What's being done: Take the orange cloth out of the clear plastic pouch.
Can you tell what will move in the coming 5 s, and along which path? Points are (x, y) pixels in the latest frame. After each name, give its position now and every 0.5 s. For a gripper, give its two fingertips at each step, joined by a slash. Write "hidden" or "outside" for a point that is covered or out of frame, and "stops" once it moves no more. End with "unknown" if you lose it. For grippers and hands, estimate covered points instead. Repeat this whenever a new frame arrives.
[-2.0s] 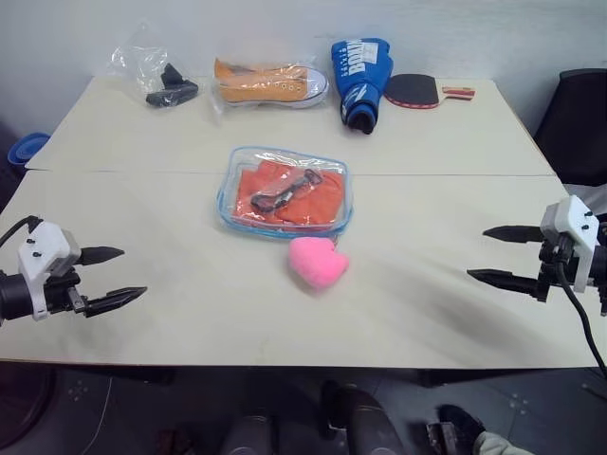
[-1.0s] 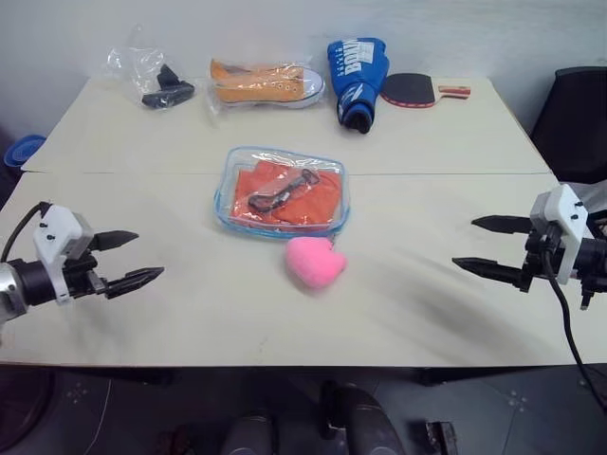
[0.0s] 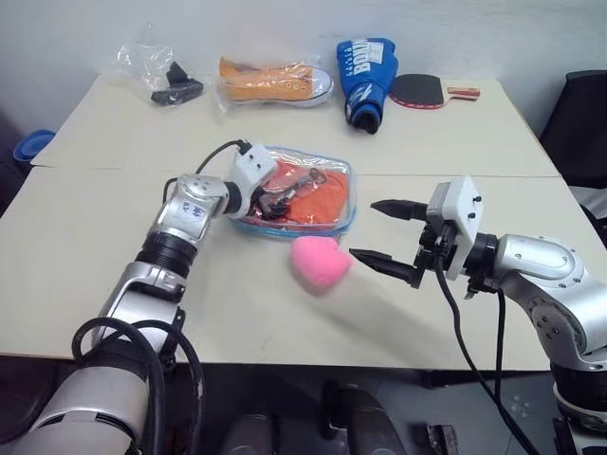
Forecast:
metal key clip in plastic wrapper: (290, 191) (244, 172) (106, 209) (92, 243) (92, 248) hidden hidden (108, 243) stops
clear plastic pouch with blue trim: (285, 192) (285, 192) (285, 192) (285, 192) (286, 192) (288, 192) (290, 192) (280, 200) (270, 228) (267, 237) (267, 237)
orange cloth: (289, 194) (289, 194) (289, 194) (289, 194) (290, 194) (291, 194) (293, 193) (284, 201) (274, 230) (271, 238) (270, 239)
pink plush heart charm: (318, 262) (318, 262) (318, 262) (318, 262) (318, 262) (318, 262) (318, 262) (318, 266) (321, 305) (320, 315) (320, 315)
left gripper: (274, 192)/(287, 207) (234, 175)/(239, 184) (104, 217)/(106, 223) (79, 233)/(98, 240) (83, 218)/(119, 229) (154, 214)/(173, 225) (225, 211)/(228, 221) (228, 225)/(228, 230) (210, 253)/(208, 257) (191, 261)/(192, 279) (286, 276)/(278, 299)
right gripper: (370, 205)/(349, 250) (362, 212)/(344, 259) (346, 223)/(336, 273) (337, 222)/(330, 271) (343, 223)/(334, 271) (352, 223)/(340, 269) (361, 223)/(346, 268) (365, 224)/(351, 270) (369, 238)/(358, 284) (377, 242)/(365, 286) (384, 238)/(372, 282)

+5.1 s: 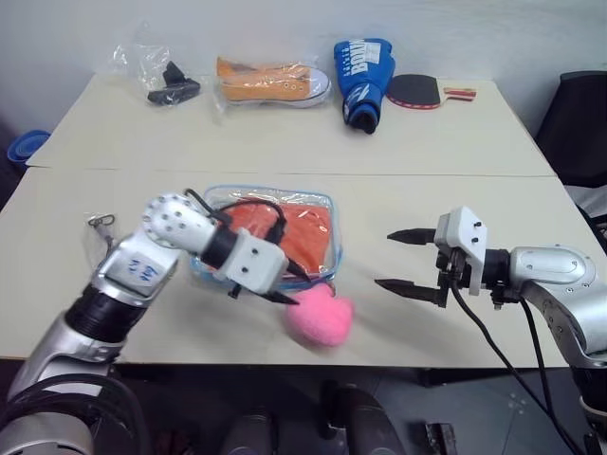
metal key clip in plastic wrapper: (108, 243) (108, 243) (108, 243) (108, 243) (108, 243) (109, 243) (112, 242) (119, 238) stops
clear plastic pouch with blue trim: (267, 237) (272, 237) (272, 237) (273, 234) (273, 232) (290, 227) (303, 232) (303, 239) stops
orange cloth: (270, 239) (276, 239) (276, 239) (277, 236) (276, 233) (293, 230) (307, 235) (307, 240) stops
pink plush heart charm: (320, 315) (324, 315) (319, 313) (315, 311) (308, 308) (259, 292) (180, 269) (178, 277) (186, 287) (193, 298) (197, 297)
left gripper: (310, 280)/(300, 303) (320, 305)/(306, 323) (303, 310)/(299, 317) (300, 309)/(296, 315) (293, 305)/(288, 311) (236, 286)/(234, 293) (151, 263)/(153, 272) (150, 267)/(151, 282) (192, 253)/(191, 282) (233, 238)/(230, 281) (250, 237)/(249, 270)
right gripper: (386, 237)/(374, 281) (385, 240)/(371, 282) (374, 238)/(360, 282) (339, 241)/(337, 275) (330, 253)/(332, 270) (345, 264)/(348, 269) (366, 268)/(369, 273) (366, 264)/(370, 282) (368, 249)/(366, 283) (370, 233)/(361, 284) (368, 240)/(356, 291)

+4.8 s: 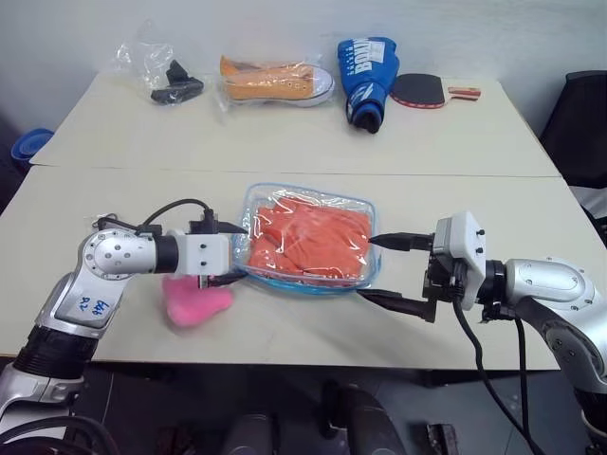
clear plastic pouch with blue trim: (307, 239) (308, 237) (322, 245) (331, 238) (337, 234) (338, 232) (341, 230) (345, 216) (334, 216) (340, 220) (342, 219)
orange cloth: (309, 240) (312, 238) (325, 244) (332, 236) (335, 233) (335, 231) (339, 237) (348, 271) (423, 188) (488, 240) (498, 247)
pink plush heart charm: (195, 298) (198, 296) (221, 293) (241, 289) (250, 288) (254, 288) (257, 287) (262, 280) (261, 286) (263, 288) (267, 283)
left gripper: (249, 232)/(249, 274) (251, 244)/(250, 264) (269, 251)/(271, 261) (286, 248)/(289, 255) (295, 247)/(297, 254) (299, 246)/(301, 252) (300, 242)/(303, 248) (289, 226)/(293, 229) (284, 241)/(286, 245) (292, 242)/(296, 246) (294, 231)/(300, 243)
right gripper: (368, 240)/(356, 291) (369, 240)/(357, 291) (370, 251)/(359, 297) (356, 252)/(351, 273) (348, 252)/(340, 270) (339, 253)/(335, 262) (345, 258)/(342, 265) (374, 276)/(362, 292) (455, 152)/(450, 169) (492, 262)/(488, 268) (508, 245)/(496, 275)

